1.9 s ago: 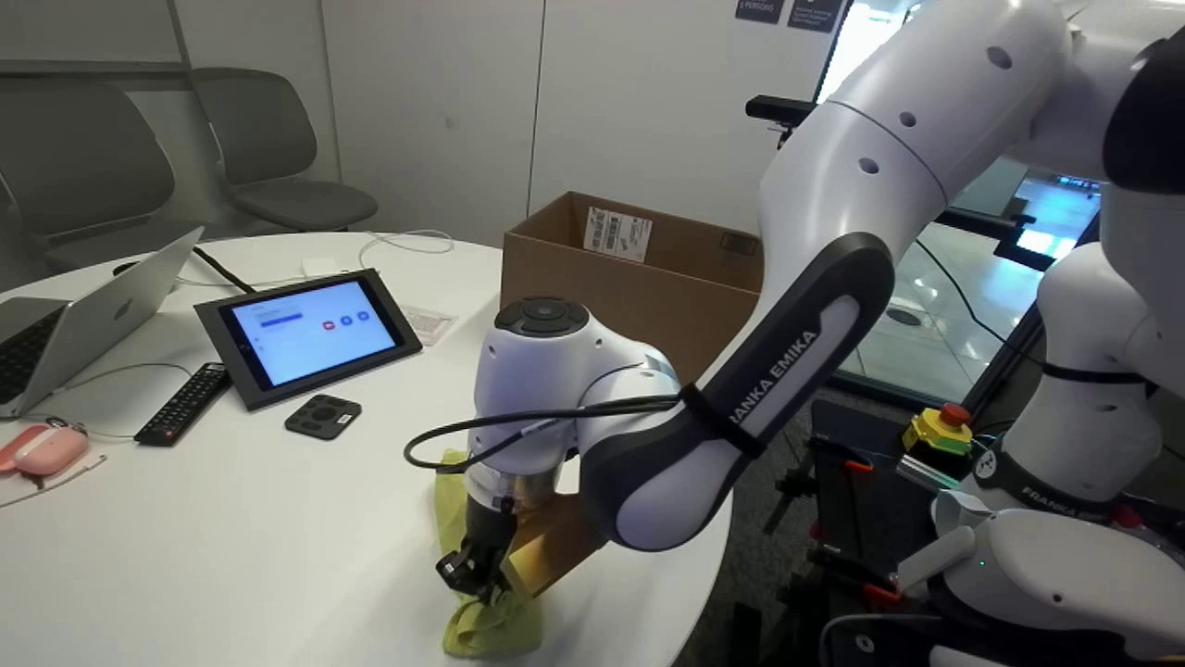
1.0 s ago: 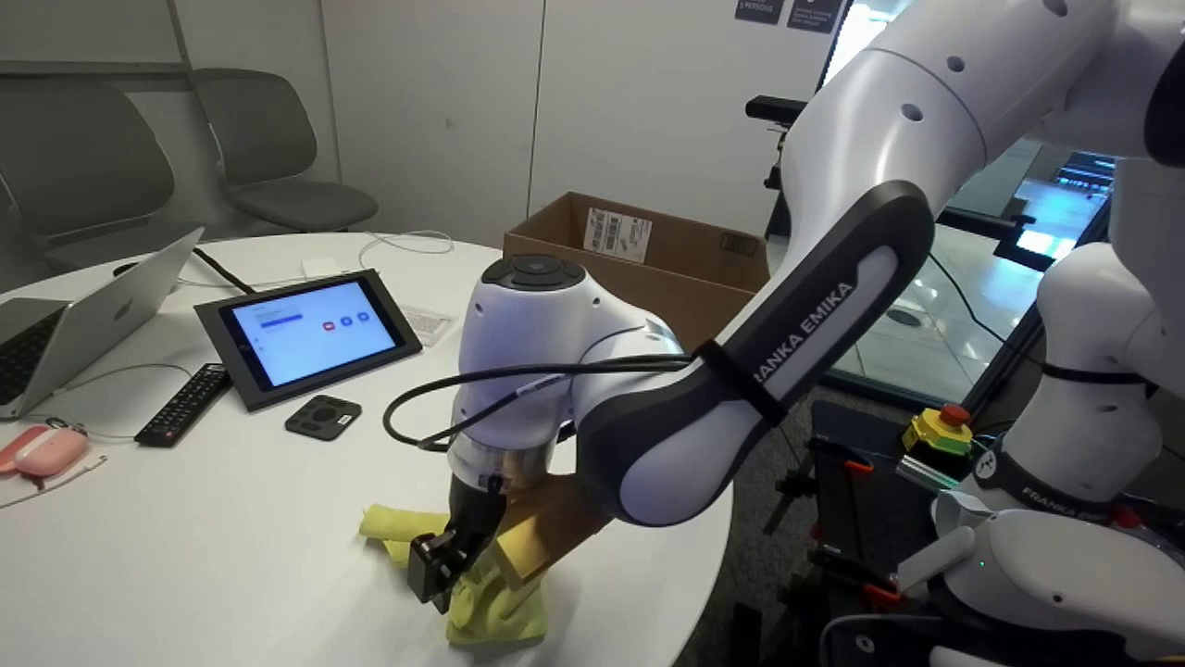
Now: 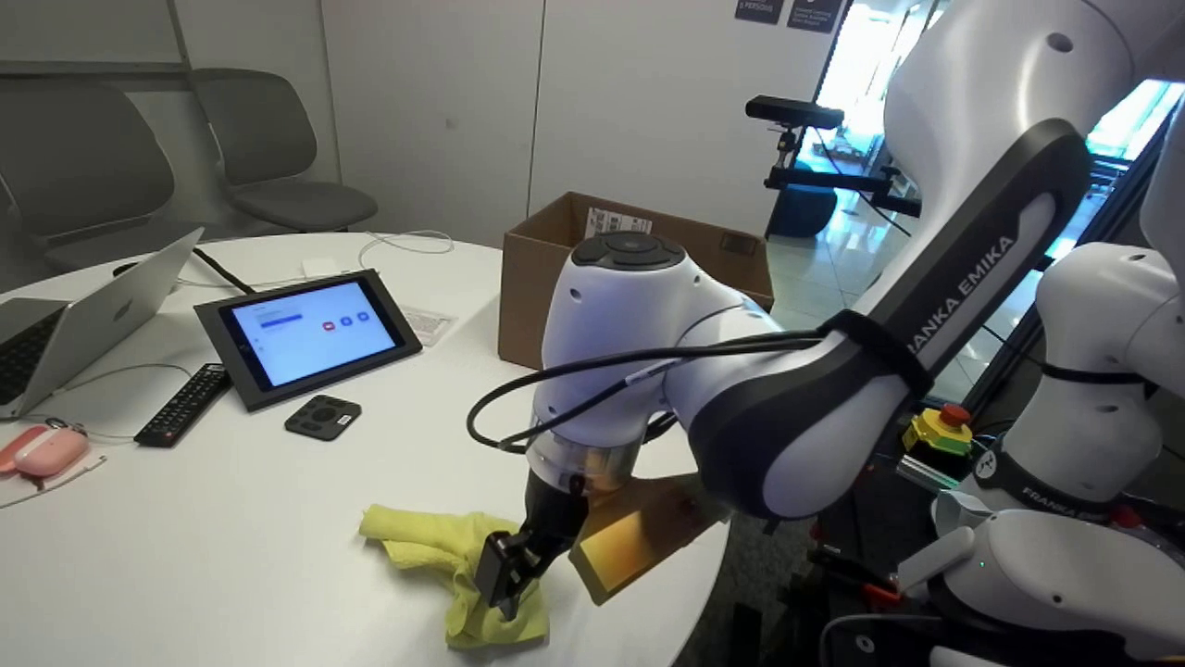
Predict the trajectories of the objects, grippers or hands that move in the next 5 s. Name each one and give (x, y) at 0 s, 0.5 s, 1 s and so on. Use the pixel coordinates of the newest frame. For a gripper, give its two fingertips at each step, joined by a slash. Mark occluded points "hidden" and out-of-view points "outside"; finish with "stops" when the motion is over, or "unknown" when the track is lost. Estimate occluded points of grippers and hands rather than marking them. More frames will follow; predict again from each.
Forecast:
yellow-green cloth: (467, 569) (467, 569) (467, 569) (463, 570) (454, 569) (443, 567) (455, 524) (472, 470) (514, 402) (562, 331) (609, 259)
gripper: (579, 563)/(509, 609) (590, 603)/(509, 633) (554, 567)/(476, 583) (534, 564)/(458, 578) (528, 586)/(456, 603) (512, 587)/(460, 600) (497, 579)/(486, 582) (506, 488)/(505, 488) (543, 378)/(542, 378) (590, 298)/(590, 298) (631, 269)/(631, 269)

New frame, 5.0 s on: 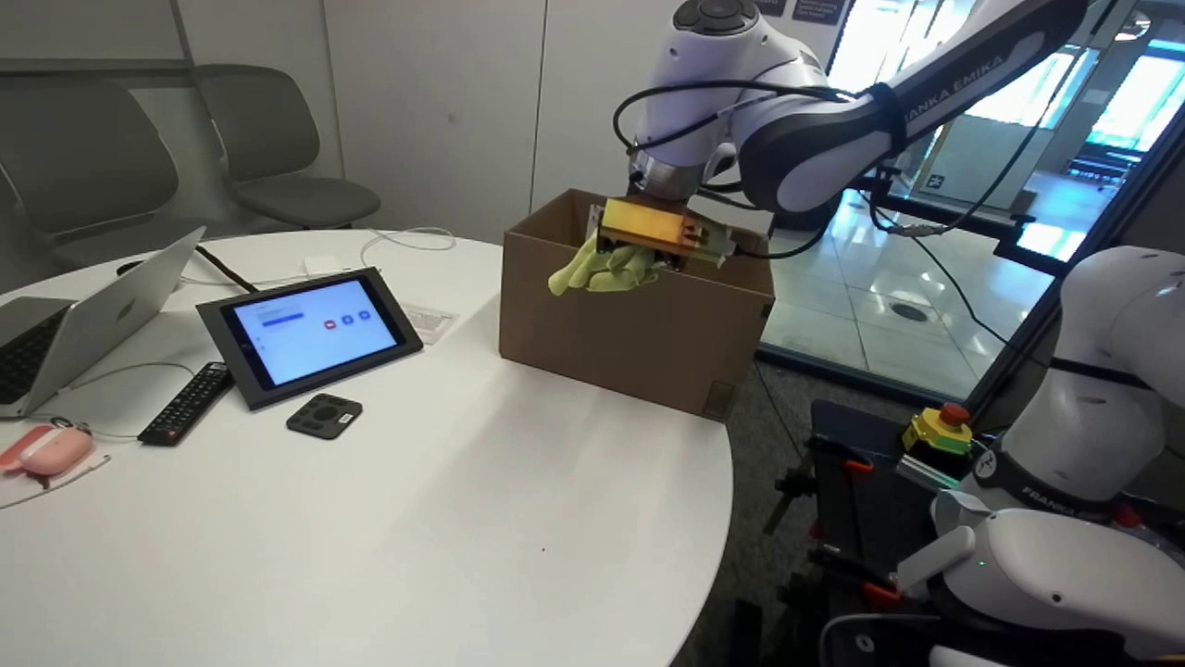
yellow-green cloth: (609, 259) (618, 247) (637, 252) (656, 269) hidden hidden hidden hidden hidden hidden hidden
gripper: (631, 269)/(631, 269) (652, 250)/(652, 250) (671, 237)/(671, 237) (677, 271)/(677, 271) (675, 301)/(675, 301) (669, 304)/(662, 299) (671, 296)/(642, 279) (667, 245)/(627, 223) (662, 224)/(613, 204) (678, 240)/(624, 230) (749, 254)/(706, 264)

